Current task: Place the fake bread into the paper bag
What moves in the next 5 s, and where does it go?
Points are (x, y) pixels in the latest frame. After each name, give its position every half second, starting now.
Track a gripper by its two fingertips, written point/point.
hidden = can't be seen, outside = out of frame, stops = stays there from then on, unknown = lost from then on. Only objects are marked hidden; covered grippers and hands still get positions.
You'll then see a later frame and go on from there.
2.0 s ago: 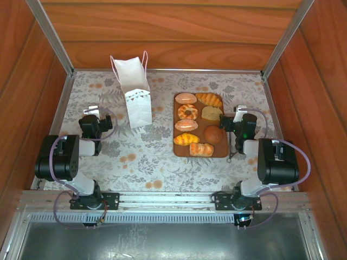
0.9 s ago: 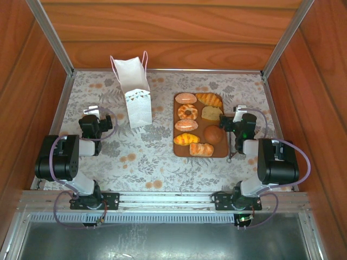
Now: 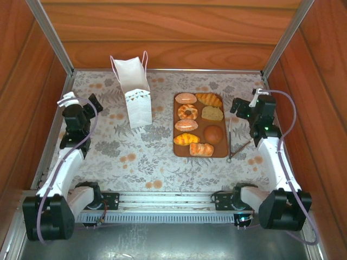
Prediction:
white paper bag: (135, 92) (135, 92) (135, 92) (135, 92) (137, 97) (139, 103) (142, 104) stops
metal tongs with white tips: (239, 139) (239, 139) (239, 139) (239, 139) (239, 139) (239, 139) (240, 137) (240, 136) (242, 132) (246, 125) (244, 121)
robot's left gripper: (75, 104)/(93, 95) (99, 105)/(118, 97) (116, 89)/(131, 82) (120, 83)/(120, 83) (121, 87)/(121, 87) (124, 94)/(125, 94) (128, 96)/(128, 96) (127, 97)/(133, 95) (117, 95)/(129, 92) (105, 93)/(120, 90) (93, 89)/(108, 82)
robot's right gripper: (234, 100)/(253, 106) (235, 131)/(253, 141) (234, 140)/(252, 151) (234, 141)/(251, 151) (229, 144)/(246, 153) (228, 140)/(245, 149) (229, 140)/(245, 148) (232, 139)/(247, 146) (232, 140)/(244, 146) (238, 135)/(247, 139) (238, 129)/(246, 132)

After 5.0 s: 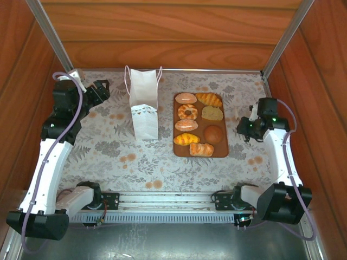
metal tongs with white tips: (244, 121) (213, 105) (203, 102) (195, 99) (193, 101) (195, 99) (199, 94) (208, 79) (186, 70) (170, 65) (166, 74)
sugared oval bread roll: (186, 98) (186, 98) (186, 98) (186, 98) (186, 98) (187, 97) (189, 91) (198, 67) (172, 56) (153, 50) (151, 62)
robot's left gripper: (93, 89)/(108, 82) (106, 99)/(117, 92) (114, 99)/(124, 92) (115, 99)/(125, 92) (114, 100)/(124, 92) (113, 100)/(124, 92) (107, 95)/(118, 88) (120, 94)/(131, 89) (128, 94)/(135, 90) (128, 93)/(133, 90) (128, 94)/(133, 91)
robot's right gripper: (237, 128)/(246, 131) (217, 113)/(225, 110) (205, 106)/(212, 98) (199, 102)/(205, 93) (198, 106)/(202, 97) (199, 106)/(203, 97) (200, 101)/(204, 94) (208, 86)/(214, 81) (204, 78)/(211, 76) (169, 75)/(174, 72) (161, 82)/(166, 80)

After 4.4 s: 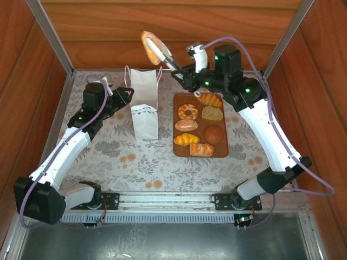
metal tongs with white tips: (170, 63) (167, 72) (164, 80) (162, 87) (163, 86) (171, 84) (201, 90) (220, 98) (218, 104) (213, 103) (213, 101)
sugared oval bread roll: (153, 48) (152, 60) (150, 72) (150, 81) (151, 83) hidden hidden hidden hidden hidden hidden
robot's left gripper: (128, 93)/(133, 90) (128, 94)/(133, 91) (128, 93)/(132, 91) (127, 94)/(130, 92) (127, 95)/(130, 93) (127, 94)/(132, 92) (116, 95)/(129, 89) (104, 105)/(121, 98) (104, 110)/(121, 103) (105, 109)/(122, 103) (104, 106)/(122, 99)
robot's right gripper: (173, 74)/(179, 71) (161, 81)/(167, 79) (159, 90)/(165, 87) (166, 94)/(172, 90) (166, 97)/(175, 90) (163, 89)/(172, 83) (190, 78)/(201, 73) (218, 108)/(230, 106) (220, 111)/(230, 106) (214, 109)/(224, 102) (216, 108)/(226, 101)

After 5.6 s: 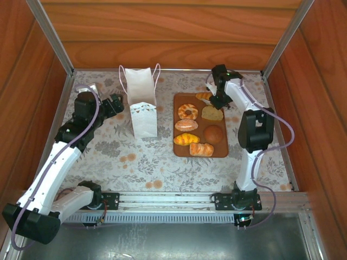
metal tongs with white tips: (215, 100) (222, 85) (203, 77) (163, 77) (156, 87) (162, 92) (161, 87) (159, 82) (172, 84) (214, 102) (232, 118)
long striped bread loaf: (209, 99) (214, 74) (190, 59) (144, 60) (139, 75) (145, 86) (146, 93) (146, 101) (146, 105) stops
robot's left gripper: (104, 103)/(122, 96) (113, 98)/(127, 92) (121, 96)/(131, 90) (125, 95)/(129, 91) (125, 95)/(128, 93) (124, 95)/(127, 93) (122, 95)/(127, 91) (116, 95)/(126, 89) (113, 92)/(126, 86) (115, 97)/(128, 90) (120, 99)/(132, 91)
robot's right gripper: (218, 107)/(225, 103) (223, 94)/(231, 91) (208, 86)/(215, 85) (162, 86)/(167, 83) (159, 96)/(164, 93) (166, 101)/(172, 97) (165, 101)/(174, 94) (162, 97)/(171, 90) (176, 82)/(185, 77) (216, 102)/(227, 102) (228, 124)/(238, 126)

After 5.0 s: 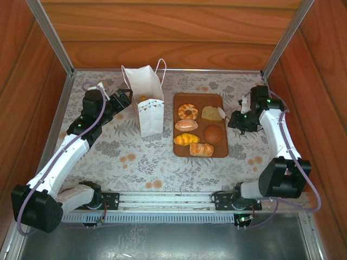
metal tongs with white tips: (232, 118) (230, 121) (230, 118) (230, 113) (229, 114) (228, 116) (224, 113) (220, 113) (219, 114) (219, 114) (220, 117)
flat bread slice: (212, 113) (212, 113) (209, 112) (204, 110) stops
robot's left gripper: (120, 99)/(132, 91) (120, 98)/(132, 91) (119, 98)/(132, 90) (117, 97)/(130, 90) (115, 93)/(130, 89) (112, 91)/(129, 89) stops
robot's right gripper: (229, 125)/(238, 128) (225, 128)/(233, 131) (219, 124)/(226, 128) (227, 121)/(237, 122) (229, 130)/(239, 126) (232, 124)/(240, 118) (227, 121)/(235, 113) (224, 122)/(232, 114) (223, 121)/(231, 114) (224, 122)/(232, 114) (224, 125)/(232, 117)

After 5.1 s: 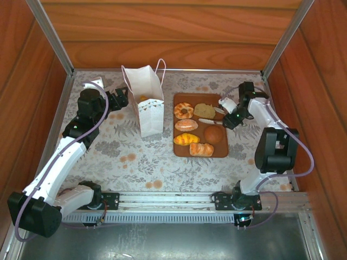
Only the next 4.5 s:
flat bread slice: (204, 111) (204, 111) (205, 110) (210, 108) (211, 109) (211, 108) (213, 107) (212, 109) stops
robot's left gripper: (110, 92)/(127, 88) (110, 92)/(127, 88) (109, 92)/(126, 89) (109, 91)/(126, 88) (109, 91)/(126, 87) (102, 89)/(120, 83) (101, 90)/(118, 83) (124, 92)/(140, 84) (131, 91)/(136, 89) (136, 83)/(136, 83)

